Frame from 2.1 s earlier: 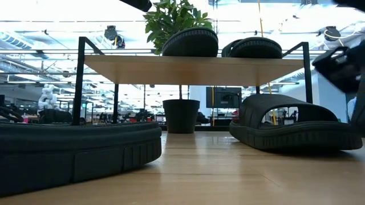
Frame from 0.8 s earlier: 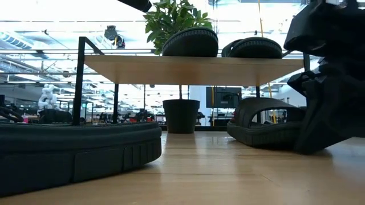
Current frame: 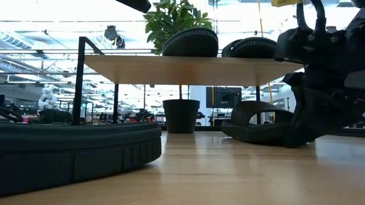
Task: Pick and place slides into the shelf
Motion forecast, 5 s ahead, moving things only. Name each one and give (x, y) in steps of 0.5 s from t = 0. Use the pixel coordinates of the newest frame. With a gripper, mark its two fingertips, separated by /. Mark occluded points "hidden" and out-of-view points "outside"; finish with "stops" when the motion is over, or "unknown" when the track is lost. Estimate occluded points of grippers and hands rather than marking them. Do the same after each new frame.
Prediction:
black slide sandal: (66, 155) (66, 155) (66, 155) (66, 155) (66, 155) (66, 155) (66, 155) (66, 155) (75, 153) (82, 153) (102, 127)
robot's left gripper: (150, 6)/(147, 5) (149, 7)/(143, 8) outside outside outside outside outside outside outside outside outside
robot's right gripper: (287, 141)/(287, 141) (332, 80)/(332, 80) outside outside outside outside outside outside outside outside outside

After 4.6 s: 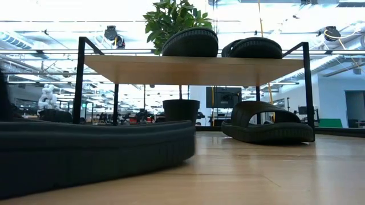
black slide sandal: (83, 153) (107, 121) (131, 89) (155, 57) (170, 83) (154, 89) (168, 103) (181, 118) (190, 126) (193, 126) (194, 125)
robot's left gripper: outside outside (37, 7)/(36, 7) (137, 36)/(137, 36) (155, 91)/(155, 91) (141, 87)/(141, 88) (152, 104)/(152, 104) (171, 114)/(177, 121) (159, 90)/(155, 99) (131, 65)/(128, 65) (182, 116)/(182, 116)

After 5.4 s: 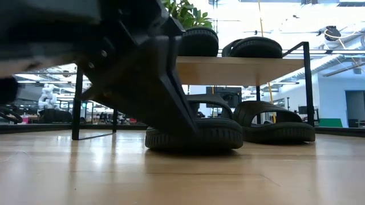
robot's left gripper: (197, 138)/(197, 138) (191, 127)/(191, 127) (201, 152)/(201, 152) (213, 149)/(213, 149) (203, 147)/(203, 147) (202, 144)/(202, 144) (202, 146)/(202, 146) (205, 44)/(205, 44) outside outside outside

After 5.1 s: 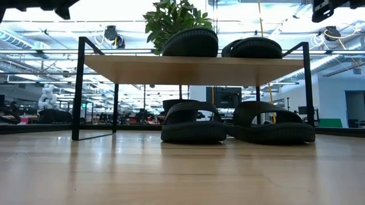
robot's left gripper: outside (85, 9)/(85, 9) (94, 16)/(94, 16) (99, 27)/(99, 27) (99, 35)/(99, 35) (95, 31)/(95, 31) (97, 39)/(97, 39) (93, 38)/(93, 38) (84, 43)/(84, 43) stops
robot's right gripper: outside (310, 11)/(310, 11) (305, 8)/(305, 8) (294, 30)/(294, 30) (298, 26)/(298, 26) (299, 34)/(299, 34) (298, 39)/(298, 39) (299, 33)/(299, 33) (302, 30)/(302, 30) stops

